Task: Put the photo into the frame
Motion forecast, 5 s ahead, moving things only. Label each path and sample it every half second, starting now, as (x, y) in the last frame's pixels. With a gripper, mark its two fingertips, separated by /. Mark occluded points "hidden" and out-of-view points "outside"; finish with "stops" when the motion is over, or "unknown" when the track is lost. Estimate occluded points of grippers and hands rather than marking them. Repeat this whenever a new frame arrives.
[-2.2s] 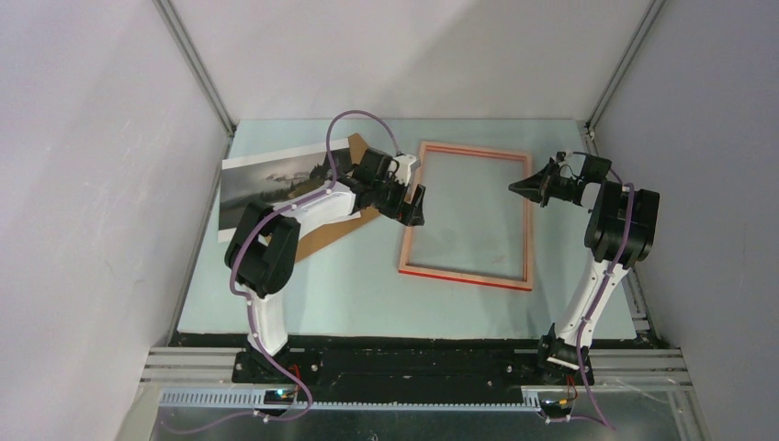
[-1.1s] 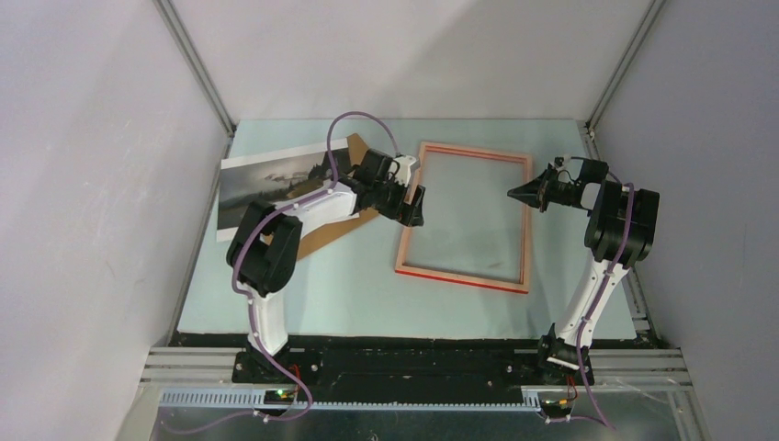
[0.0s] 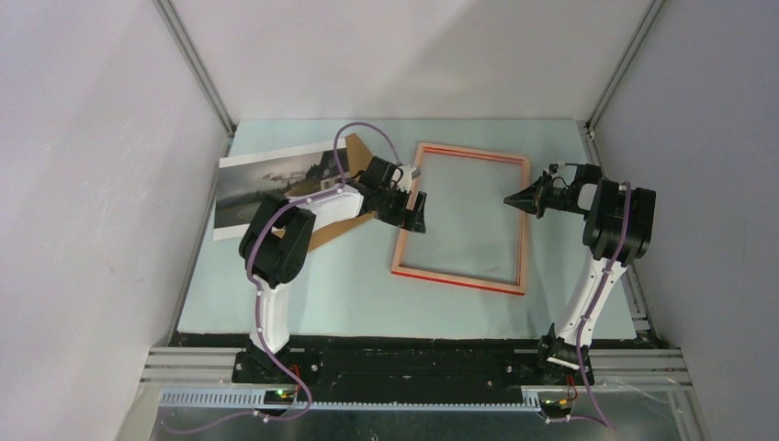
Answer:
robot's left gripper: (401, 222)/(425, 231) (402, 223)/(426, 231) (404, 224)/(427, 231) (405, 225)/(429, 231) (409, 228)/(432, 236) (410, 230)/(434, 238) (410, 229)/(434, 238) (411, 207)/(436, 219) (454, 183)/(477, 195) (470, 191)/(493, 198) (482, 203)/(505, 207)

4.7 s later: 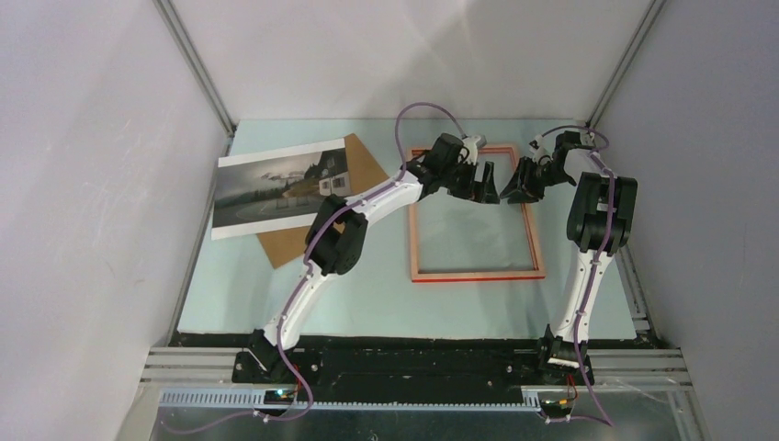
robot's left gripper: (476, 196)/(499, 201) (482, 208)/(505, 212) (481, 210)/(505, 214) (481, 212)/(504, 215) (480, 213)/(503, 216) (477, 213)/(500, 217) (459, 199)/(483, 206) (391, 192)/(418, 198) (323, 186)/(353, 188) (290, 202)/(322, 205) (286, 202)/(318, 205)
robot's right gripper: (500, 197)/(507, 201) (499, 196)/(506, 201) (499, 196)/(508, 202) (506, 196)/(516, 202) (524, 186)/(535, 191) (525, 191)/(537, 196) (522, 206)/(534, 210) (526, 207)/(532, 209) (531, 208)/(531, 208) (529, 213)/(532, 214) (524, 217)/(530, 218)

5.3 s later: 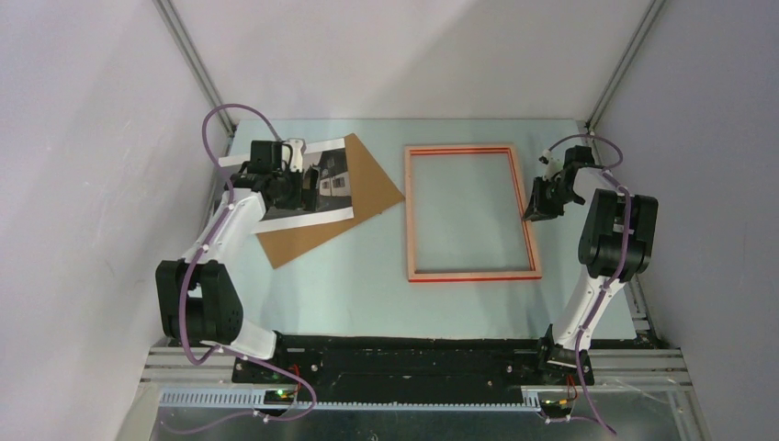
robot's left gripper: (286, 202)/(318, 205) (279, 204)/(312, 209) (289, 212)/(319, 224) (321, 202)/(348, 217) (327, 206)/(353, 221) (335, 209)/(348, 216) (338, 209)/(349, 215) (273, 197)/(305, 199) (247, 221)/(273, 208) (250, 225)/(274, 212) (253, 248)/(279, 235)
robot's right gripper: (525, 219)/(528, 219) (525, 230)/(529, 231) (526, 235)/(531, 235) (523, 234)/(538, 235) (525, 234)/(540, 236) (525, 234)/(539, 236) (525, 233)/(539, 235) (500, 205)/(519, 203) (472, 204)/(489, 200) (457, 201)/(475, 195) (436, 206)/(452, 198)

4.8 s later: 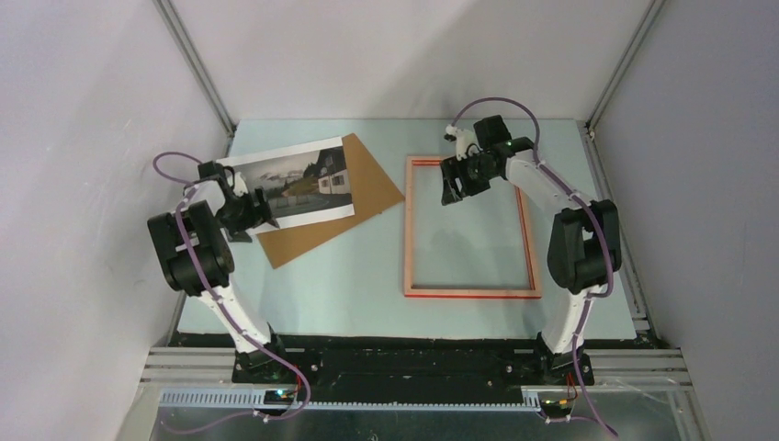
landscape photo print: (281, 188) (281, 188) (281, 188) (281, 188) (281, 187) (281, 186) (281, 186) (281, 185) (286, 183) (326, 177) (359, 167)
robot's left gripper: (252, 240)/(278, 227) (251, 258)/(279, 247) (225, 229)/(257, 220) (237, 230)/(266, 218) (243, 234)/(272, 222) (247, 240)/(275, 227) (249, 240)/(276, 228) (254, 239)/(282, 228) (255, 238)/(283, 227) (262, 208)/(295, 210) (322, 190)/(349, 212)
robot's right gripper: (443, 203)/(460, 196) (421, 205)/(437, 197) (379, 190)/(394, 183) (356, 200)/(370, 200) (348, 201)/(361, 205) (337, 207)/(348, 212) (335, 206)/(344, 213) (335, 209)/(340, 213) (341, 215)/(341, 215) (362, 202)/(362, 202) (387, 175)/(387, 175)

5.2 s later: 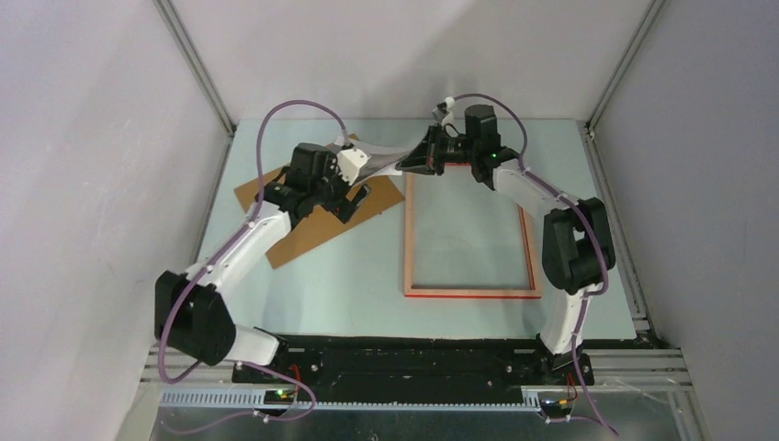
landscape photo print: (370, 163) (387, 158) (396, 157) (402, 148) (407, 137) (419, 142) (461, 171) (498, 192) (486, 201) (474, 210) (466, 216)
robot's left gripper: (332, 183)/(358, 207) (359, 166)/(379, 189) (378, 171)/(387, 183) (391, 174)/(391, 175) (393, 169)/(393, 169) (404, 141)/(404, 141) (460, 154)/(460, 154) (457, 173)/(457, 173) (428, 201)/(428, 201) (423, 197)/(423, 197) (424, 192)/(424, 192)
robot's right gripper: (397, 167)/(397, 167) (413, 161)/(413, 161) (423, 156)/(423, 156) (424, 157)/(424, 157) (433, 141)/(438, 153) (507, 114)/(517, 126) (570, 155)/(581, 173) (573, 170)/(584, 188) (570, 180)/(582, 196) (566, 185)/(578, 202) (560, 187)/(573, 203)

